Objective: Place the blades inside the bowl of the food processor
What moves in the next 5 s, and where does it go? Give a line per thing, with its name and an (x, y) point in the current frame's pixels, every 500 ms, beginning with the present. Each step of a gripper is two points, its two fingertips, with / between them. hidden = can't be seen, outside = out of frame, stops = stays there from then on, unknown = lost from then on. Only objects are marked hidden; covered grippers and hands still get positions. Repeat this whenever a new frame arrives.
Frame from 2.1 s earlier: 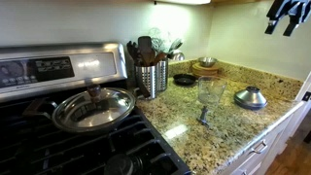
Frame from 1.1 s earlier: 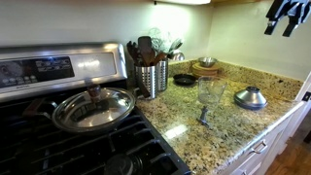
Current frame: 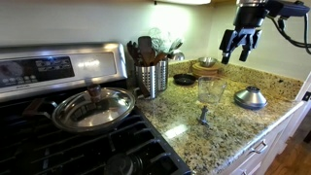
gray food processor blade: (204, 117) (204, 117) (204, 117) (204, 117) (204, 117) (204, 117) (203, 117) (202, 114) (201, 111) (204, 92) (210, 77)
gripper: (241, 61)/(225, 64) (240, 63)/(224, 66) (224, 78)/(209, 82) (216, 93)/(200, 96) (213, 102)/(200, 105) (211, 106)/(200, 109) (208, 108)/(200, 110) (205, 110)/(202, 110) (203, 107)/(201, 107) (207, 84)/(205, 84) (215, 70)/(212, 70)

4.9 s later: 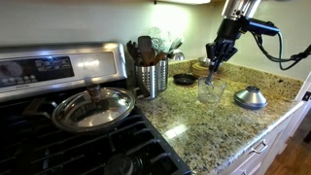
gray food processor blade: (210, 78) (212, 70) (209, 72) (210, 75) (211, 80) (212, 84) (215, 88) (219, 93) (220, 95) (220, 98) (218, 101)
clear food processor bowl: (211, 90) (211, 90) (211, 90) (211, 90) (212, 91) (213, 93) (215, 98) (219, 104) stops
gripper: (214, 71)/(211, 71) (217, 64)/(214, 63) (213, 65)/(211, 65) (213, 69)/(211, 69) (215, 75)/(213, 75) (216, 78)/(214, 78) (218, 83)/(216, 83) (223, 89)/(220, 89) (224, 88)/(221, 89) (224, 92)/(221, 92) (220, 95)/(218, 95)

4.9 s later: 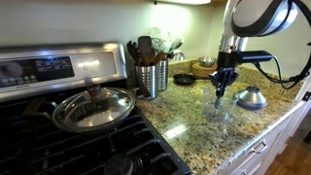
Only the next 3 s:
gripper: (221, 95)/(218, 95) (219, 95)/(217, 95) (219, 95)/(216, 96) (219, 95)/(216, 96) (219, 96)/(217, 96) (220, 97)/(215, 97) (227, 98)/(214, 100)

